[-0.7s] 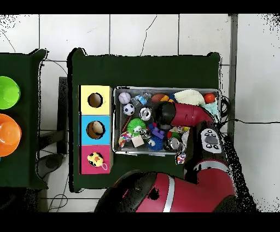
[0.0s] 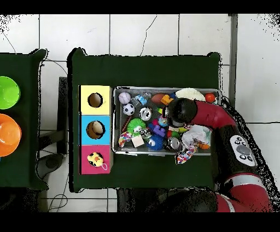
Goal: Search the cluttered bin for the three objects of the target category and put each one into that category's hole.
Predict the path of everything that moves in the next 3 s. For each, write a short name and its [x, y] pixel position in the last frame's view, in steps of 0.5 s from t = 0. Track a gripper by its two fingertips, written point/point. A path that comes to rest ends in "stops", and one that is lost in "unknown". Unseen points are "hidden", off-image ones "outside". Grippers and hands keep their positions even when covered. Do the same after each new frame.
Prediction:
multicolored patterned cloth: [177, 124] [184, 123] [196, 120] [205, 121] [204, 124] [200, 126] [199, 126]
robot gripper: [168, 109]/[169, 119] [173, 107]/[175, 117] [196, 105]/[197, 116] [207, 107]/[208, 118] [206, 110]/[208, 121] [201, 112]/[204, 123] [199, 112]/[201, 123]

